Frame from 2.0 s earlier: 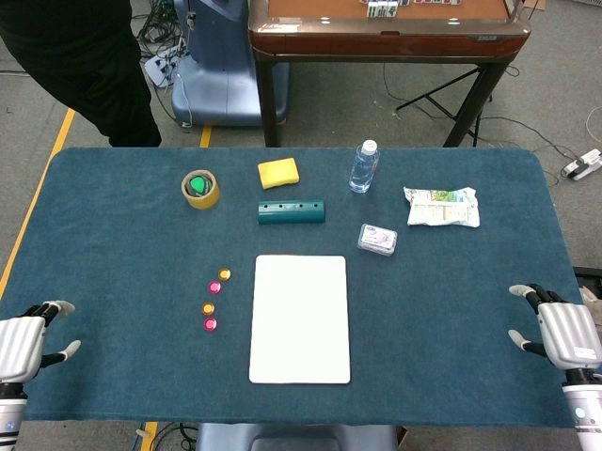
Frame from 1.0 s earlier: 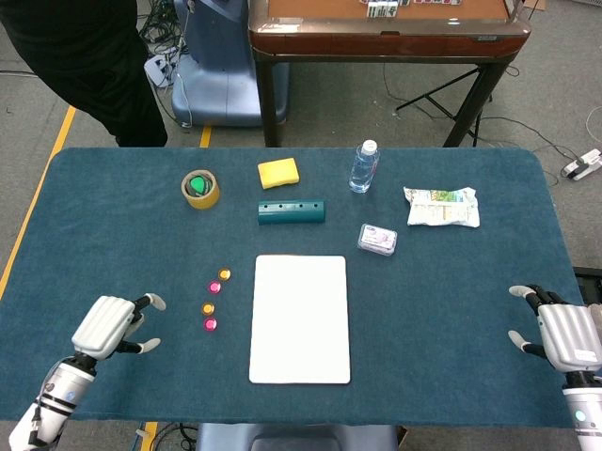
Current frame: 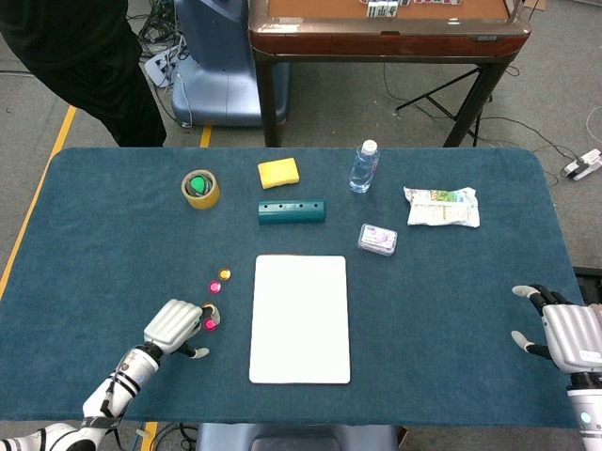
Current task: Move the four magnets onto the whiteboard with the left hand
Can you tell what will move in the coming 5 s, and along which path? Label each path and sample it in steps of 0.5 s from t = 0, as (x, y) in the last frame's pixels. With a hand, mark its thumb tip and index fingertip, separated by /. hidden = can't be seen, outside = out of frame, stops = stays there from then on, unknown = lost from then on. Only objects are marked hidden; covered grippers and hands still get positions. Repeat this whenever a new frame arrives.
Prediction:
pink round magnet: (210, 324) (210, 324) (210, 324) (210, 324) (210, 326) (217, 328) (242, 331) (268, 339) (277, 351) (273, 355) (273, 355)
left robot hand: (207, 351)/(217, 322) (210, 345)/(218, 320) (210, 338)/(217, 316) (208, 335)/(214, 315) (208, 335)/(212, 318) (215, 335)/(219, 319) (240, 339)/(245, 323) (264, 347)/(271, 331) (273, 359)/(281, 344) (262, 353)/(276, 330) (230, 325)/(239, 302)
right robot hand: (513, 333)/(514, 290) (511, 333)/(511, 290) (510, 333)/(511, 290) (510, 332)/(510, 289) (510, 332)/(511, 289) (511, 332)/(512, 290) (523, 335)/(525, 292) (541, 339)/(548, 295) (546, 340)/(554, 295) (545, 340)/(552, 295) (539, 339)/(545, 295)

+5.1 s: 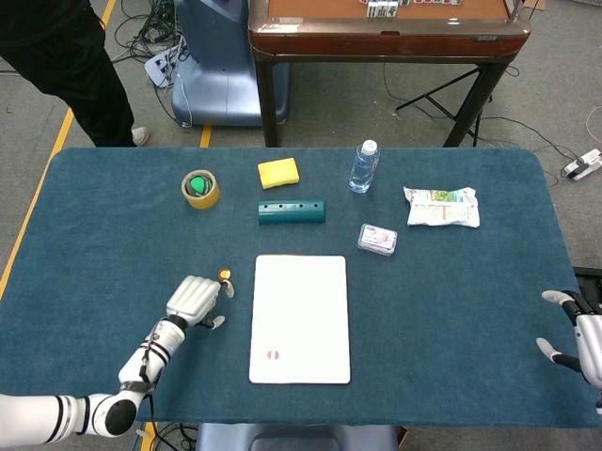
pink round magnet: hidden (214, 287) (214, 287) (214, 287) (215, 288) (221, 290) (244, 297) (268, 313) (275, 320) stops
left robot hand: (223, 319)/(230, 296) (220, 302)/(223, 283) (216, 297)/(217, 279) (215, 296)/(214, 279) (215, 296)/(214, 280) (221, 298)/(221, 282) (242, 306)/(244, 290) (265, 321)/(268, 304) (270, 329)/(276, 310) (259, 329)/(266, 307) (230, 323)/(234, 303)

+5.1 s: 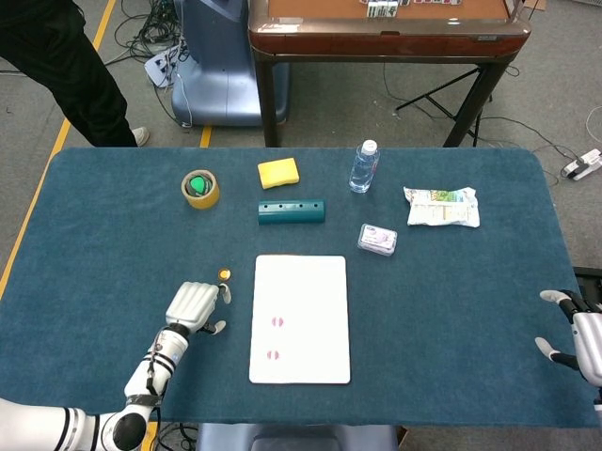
yellow round magnet: hidden hidden (207, 306) (207, 306) (207, 307) (214, 305) (239, 291) (266, 279) (292, 276) (303, 278) (305, 280)
left robot hand: (224, 322)/(228, 302) (217, 321)/(220, 301) (211, 317)/(214, 298) (209, 315)/(211, 298) (208, 315)/(209, 299) (215, 313)/(216, 297) (240, 299)/(241, 283) (266, 288)/(268, 271) (292, 285)/(294, 269) (294, 287)/(300, 261) (267, 288)/(273, 260)
right robot hand: (536, 338)/(541, 295) (535, 338)/(540, 295) (534, 338)/(537, 295) (532, 338)/(536, 295) (532, 338)/(536, 295) (533, 338)/(537, 295) (536, 339)/(541, 295) (543, 340)/(549, 295) (552, 339)/(560, 294) (553, 339)/(562, 294) (547, 339)/(555, 294)

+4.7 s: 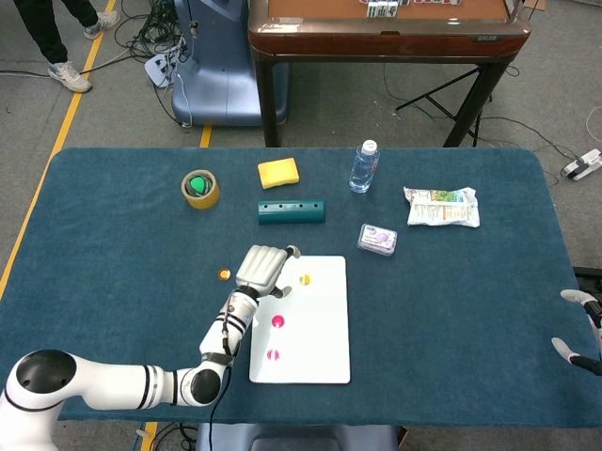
yellow round magnet: (224, 274) (224, 274) (224, 274) (224, 274) (224, 274) (224, 274) (223, 277) (226, 277) (250, 282) (278, 290) (297, 299)
left robot hand: (290, 288)/(298, 256) (252, 288)/(257, 262) (234, 288)/(236, 265) (229, 286)/(230, 266) (226, 285)/(227, 267) (227, 284)/(227, 268) (226, 284)/(225, 270) (229, 285)/(228, 270) (251, 290)/(252, 273) (280, 299)/(282, 282) (299, 308)/(302, 292)
right robot hand: (552, 339)/(562, 293) (543, 339)/(550, 294) (540, 338)/(546, 294) (540, 338)/(545, 294) (539, 338)/(544, 294) (540, 338)/(545, 294) (540, 338)/(546, 294) (540, 338)/(546, 294) (541, 338)/(547, 294) (546, 338)/(554, 294) (553, 339)/(562, 293)

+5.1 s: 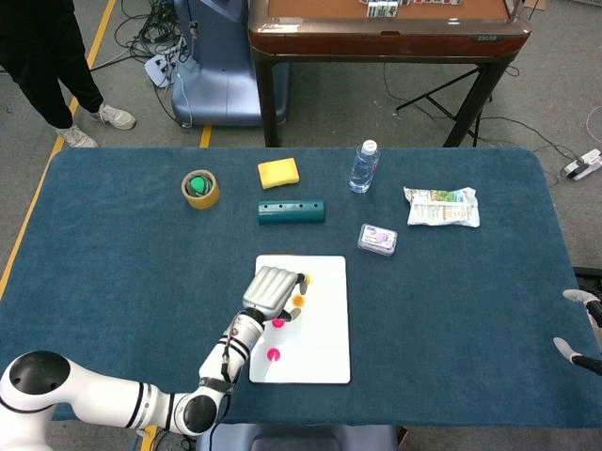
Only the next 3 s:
left robot hand: (300, 309)/(303, 293) (298, 308)/(301, 291) (297, 307)/(303, 288) (259, 303)/(265, 279) (185, 298)/(192, 268) (107, 317)/(112, 285) (81, 331)/(80, 296)
right robot hand: (554, 339)/(563, 293) (552, 338)/(562, 293) (551, 338)/(560, 293) (547, 338)/(554, 293) (539, 338)/(544, 294) (529, 338)/(532, 294) (528, 337)/(530, 293)

